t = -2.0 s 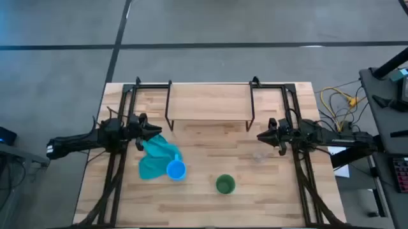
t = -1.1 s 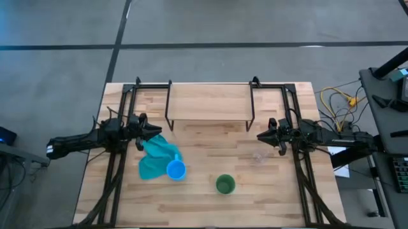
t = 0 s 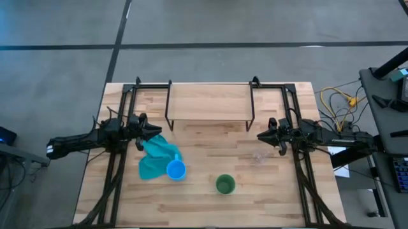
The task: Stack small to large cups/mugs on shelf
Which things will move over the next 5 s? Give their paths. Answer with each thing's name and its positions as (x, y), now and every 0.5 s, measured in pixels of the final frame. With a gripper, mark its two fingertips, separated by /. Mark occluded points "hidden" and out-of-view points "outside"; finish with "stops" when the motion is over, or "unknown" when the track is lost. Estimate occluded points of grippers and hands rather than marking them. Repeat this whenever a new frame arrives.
clear plastic cup: (259, 157) (259, 157) (259, 157) (259, 157) (259, 157) (259, 157) (259, 157) (259, 157) (259, 157) (254, 153) (234, 125)
robot's left gripper: (162, 130)/(162, 132) (162, 129)/(162, 132) (155, 117)/(155, 120) (158, 113)/(158, 115) (147, 104)/(148, 107) (149, 108)/(149, 111) (149, 108)/(150, 111) (149, 108)/(150, 111) (149, 107)/(149, 110) (147, 105)/(147, 107) (147, 102)/(147, 105)
robot's right gripper: (257, 138)/(257, 136) (259, 135)/(258, 133) (268, 133)/(268, 130) (264, 141)/(265, 138) (255, 139)/(255, 137) (260, 143)/(262, 138) (264, 152)/(266, 146) (263, 155)/(265, 150) (261, 155)/(263, 151) (258, 150)/(258, 150) (236, 119)/(236, 119)

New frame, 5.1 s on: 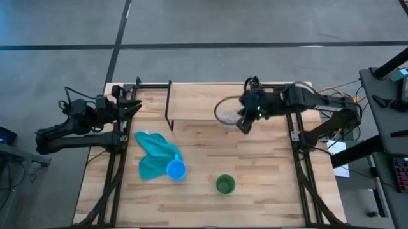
clear plastic cup: (229, 119) (232, 112) (235, 105) (235, 102) (235, 101) (236, 102) (237, 104) stops
robot's left gripper: (148, 102)/(148, 105) (159, 104)/(159, 107) (164, 99)/(164, 101) (166, 93)/(167, 96) (167, 95)/(167, 98) (168, 96)/(169, 98) (168, 96)/(169, 98) (169, 96)/(170, 98) (170, 96)/(170, 99) (170, 96)/(170, 99) (171, 112)/(172, 114)
robot's right gripper: (237, 112)/(237, 112) (249, 101)/(249, 101) (242, 96)/(242, 96) (236, 93)/(236, 93) (238, 91)/(238, 91) (239, 94)/(239, 94) (241, 93)/(241, 93) (242, 94)/(242, 94) (242, 94)/(243, 92) (237, 86)/(238, 84) (244, 95)/(245, 93)

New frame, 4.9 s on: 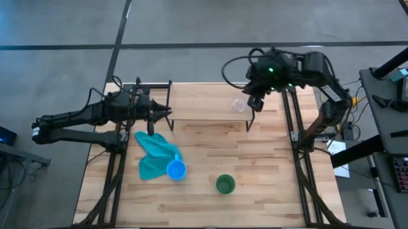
blue mug: (176, 169) (176, 169) (176, 169) (176, 169) (176, 169) (176, 169) (175, 170) (186, 156) (198, 121) (208, 104) (208, 98)
robot's left gripper: (171, 108)/(171, 111) (169, 131)/(169, 133) (168, 156)/(169, 158) (174, 164)/(175, 166) (172, 160)/(173, 162) (171, 162)/(172, 164) (173, 163)/(173, 164) (182, 145)/(183, 145) (193, 111)/(193, 111) (203, 95)/(203, 95) (204, 89)/(204, 89)
robot's right gripper: (242, 92)/(244, 89) (236, 116)/(237, 113) (221, 134)/(223, 130) (214, 148)/(214, 144) (200, 160)/(200, 156) (196, 163)/(196, 159) (193, 163)/(193, 158) (195, 150)/(196, 146) (205, 134)/(206, 130) (212, 129)/(214, 123) (215, 125)/(217, 119)

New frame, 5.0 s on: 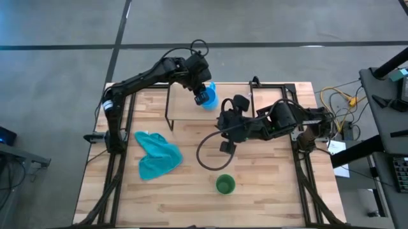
robot's left gripper: (204, 89)/(204, 89) (205, 90)/(205, 90) (206, 91)/(206, 91) (207, 92)/(207, 92) (206, 90)/(207, 92) (209, 88)/(210, 90) (209, 83)/(209, 85) (207, 94)/(207, 96) (198, 112)/(198, 114) (173, 97)/(173, 99) (164, 93)/(165, 96)
robot's right gripper: (215, 125)/(217, 119) (215, 121)/(217, 116) (215, 121)/(217, 116) (215, 121)/(217, 116) (215, 122)/(217, 116) (215, 121)/(217, 115) (215, 121)/(217, 115) (215, 122)/(217, 116) (226, 140)/(228, 135) (234, 166)/(236, 161) (231, 177)/(233, 172)

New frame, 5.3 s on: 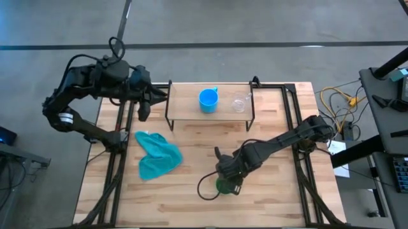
green cup: (225, 184) (225, 184) (225, 184) (223, 182) (213, 168) (202, 148) (199, 139) (197, 130) (196, 125) stops
robot's left gripper: (166, 94)/(167, 97) (168, 95)/(169, 97) (169, 95)/(170, 98) (169, 95)/(170, 98) (173, 101)/(174, 104) (180, 108)/(181, 110) (187, 110)/(188, 112) (188, 116)/(189, 118) (188, 120)/(189, 122) stops
robot's right gripper: (233, 180)/(235, 175) (231, 178)/(233, 174) (225, 177)/(226, 175) (225, 177)/(226, 175) (214, 162)/(214, 162) (206, 135)/(206, 135) (210, 123)/(210, 123) (204, 118)/(204, 118) (202, 118)/(202, 118) stops

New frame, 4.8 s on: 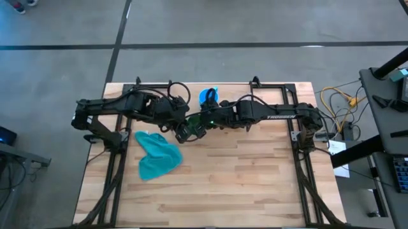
green cup: (195, 125) (195, 125) (195, 124) (195, 122) (196, 123) (197, 124) (196, 124) (194, 122) (192, 116) (189, 107) (188, 102)
robot's left gripper: (187, 121)/(189, 123) (188, 120)/(189, 122) (189, 118)/(190, 120) (190, 115)/(191, 117) (191, 116)/(191, 116) (193, 118)/(193, 119) (192, 119)/(192, 119) (190, 118)/(190, 118) (184, 111)/(184, 111) (182, 101)/(182, 101) (180, 96)/(180, 96)
robot's right gripper: (200, 118)/(200, 118) (200, 118)/(200, 118) (201, 117)/(201, 117) (201, 115)/(201, 115) (202, 115)/(202, 115) (205, 116)/(205, 116) (204, 117)/(205, 116) (202, 115)/(203, 115) (196, 108)/(197, 108) (195, 98)/(195, 98) (192, 94)/(192, 93)

